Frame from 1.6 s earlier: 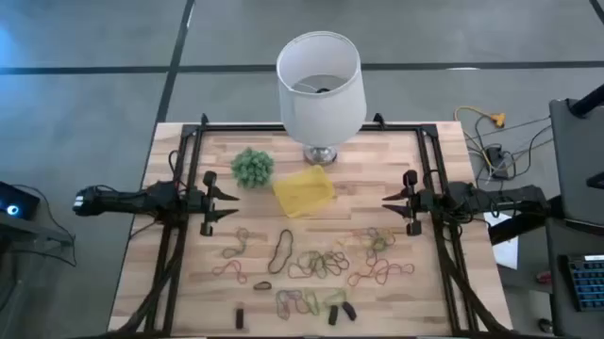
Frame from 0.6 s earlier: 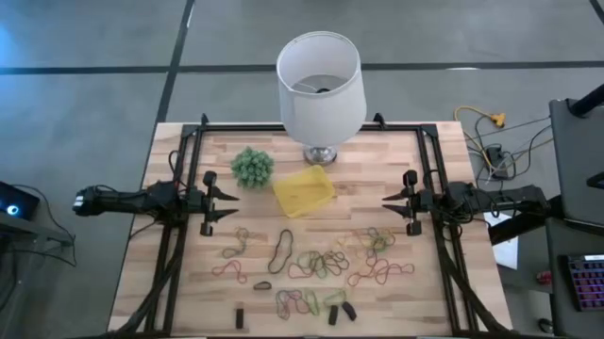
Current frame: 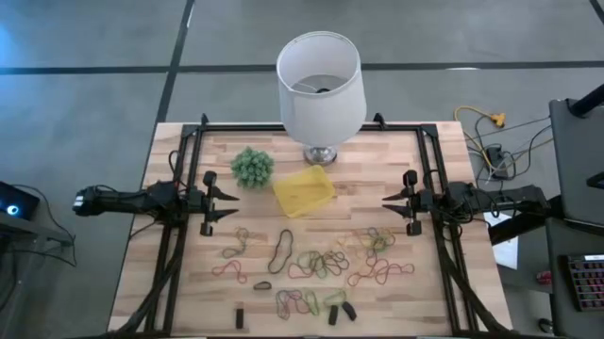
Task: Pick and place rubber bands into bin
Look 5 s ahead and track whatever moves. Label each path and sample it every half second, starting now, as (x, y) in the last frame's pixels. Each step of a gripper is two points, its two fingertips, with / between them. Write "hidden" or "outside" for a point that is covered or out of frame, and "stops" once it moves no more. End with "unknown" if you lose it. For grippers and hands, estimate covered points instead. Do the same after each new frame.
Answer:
robot's left gripper: (241, 203)/(240, 211) (241, 203)/(240, 211) (241, 202)/(240, 210) (236, 196)/(235, 204) (236, 204)/(233, 213) (251, 202)/(251, 211) (264, 229)/(262, 237) (269, 236)/(268, 244) (272, 238)/(272, 246) (273, 248)/(270, 257) (276, 267)/(272, 275)
robot's right gripper: (382, 205)/(382, 201) (382, 205)/(382, 201) (388, 199)/(388, 194) (397, 194)/(396, 189) (413, 197)/(412, 192) (386, 207)/(385, 202) (365, 208)/(364, 204) (356, 212)/(355, 208) (352, 226)/(352, 221) (350, 224)/(350, 219) (349, 228)/(349, 224)

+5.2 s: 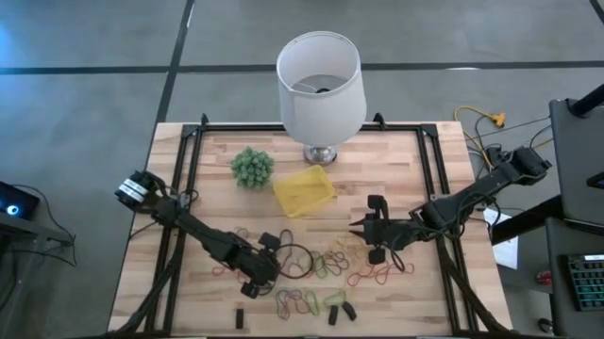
large black rubber band: (281, 251) (281, 251) (291, 238) (298, 203) (302, 186) (302, 186) (302, 190) stops
robot's left gripper: (277, 268)/(274, 276) (273, 267)/(273, 269) (295, 238)/(295, 238) (306, 199)/(306, 199) (306, 180)/(306, 180) (307, 184)/(307, 184) (303, 184)/(303, 189) (296, 199)/(296, 206) (286, 233)/(287, 241) (281, 236)/(282, 244) (280, 235)/(280, 243)
robot's right gripper: (350, 230)/(350, 226) (350, 230)/(350, 226) (352, 225)/(353, 220) (353, 224)/(353, 219) (354, 224)/(354, 219) (355, 223)/(356, 219) (355, 223)/(355, 219) (352, 239)/(352, 235) (338, 259)/(337, 254) (336, 244)/(335, 240) (339, 246)/(339, 242)

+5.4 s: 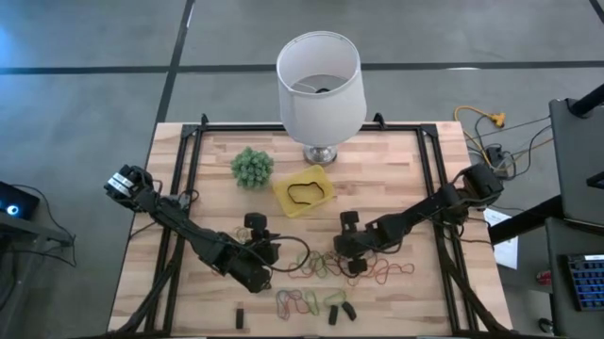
orange rubber band: hidden hidden (349, 248) (349, 248) (349, 248) (349, 247) (348, 242) (333, 214) (317, 186) (312, 184) (310, 186)
robot's right gripper: (338, 241)/(338, 241) (333, 241)/(333, 241) (359, 227)/(359, 226) (355, 228)/(356, 220) (356, 228)/(357, 220) (357, 219)/(357, 218) (352, 215)/(352, 215) (333, 200)/(333, 200) (319, 172)/(319, 172) (314, 172)/(314, 172) (313, 181)/(313, 176)

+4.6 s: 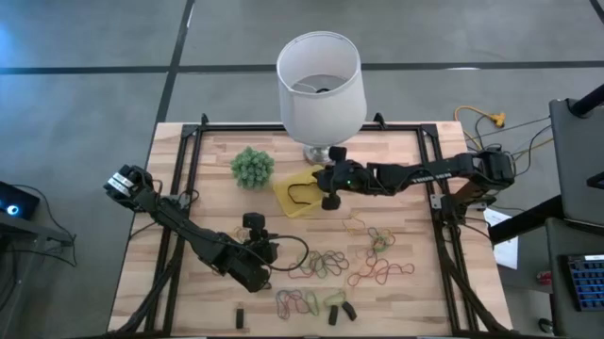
small black rubber band: (262, 285) (262, 285) (262, 285) (262, 285) hidden hidden hidden hidden hidden (314, 196) (314, 196)
robot's left gripper: (277, 235)/(278, 242) (277, 235)/(278, 243) (271, 258)/(270, 266) (266, 271)/(265, 279) (262, 274)/(261, 282) (262, 277)/(262, 277) (285, 249)/(285, 249) (296, 197)/(296, 197) (297, 190)/(297, 192) (294, 194)/(295, 200) (281, 230)/(283, 237)
robot's right gripper: (313, 175)/(313, 175) (312, 184)/(313, 178) (322, 218)/(320, 210) (337, 260)/(334, 253) (345, 270)/(344, 264) (345, 269)/(344, 265) (343, 259)/(343, 255) (344, 256)/(344, 253) (346, 256)/(346, 252) (353, 254)/(353, 251) (349, 262)/(349, 258)

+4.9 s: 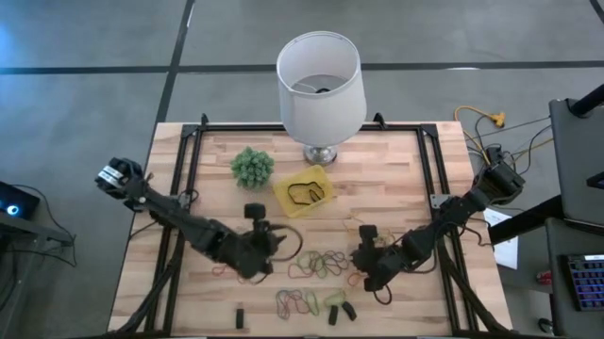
brown rubber band: (331, 264) (331, 264) (331, 264) (332, 263) (334, 261) (336, 258) (340, 252) (344, 247) stops
dark gray rubber band: (338, 261) (338, 261) (338, 261) (338, 261) (339, 262) (342, 258) (345, 253) (349, 247) stops
robot's right gripper: (350, 260)/(350, 257) (345, 263)/(344, 259) (345, 261)/(344, 254) (345, 258)/(345, 258) (345, 252)/(345, 252) (357, 233)/(357, 233) (355, 249)/(355, 244) (355, 241)/(356, 231) (355, 241)/(356, 234) (354, 239)/(355, 235) (354, 236)/(354, 232)

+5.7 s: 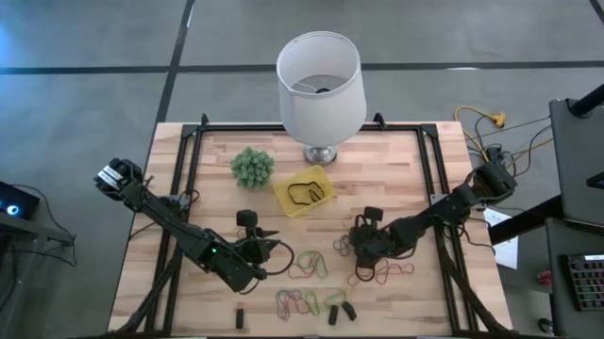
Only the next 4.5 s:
brown rubber band: (344, 246) (343, 245) (333, 247) (319, 205) (313, 182) (313, 188) (311, 193) stops
robot's left gripper: (278, 232)/(280, 238) (278, 232)/(280, 238) (278, 232)/(280, 238) (278, 232)/(280, 238) (278, 232)/(280, 238) (278, 232)/(280, 238) (277, 242)/(277, 249) (253, 252)/(254, 258) (234, 251)/(236, 257) (235, 249)/(237, 255)
robot's right gripper: (355, 234)/(355, 234) (348, 237)/(348, 237) (336, 235)/(336, 235) (323, 196)/(323, 196) (311, 172)/(311, 172) (314, 185)/(314, 184) (311, 192)/(311, 184) (325, 233)/(323, 226) (331, 251)/(330, 244) (330, 252)/(329, 246)

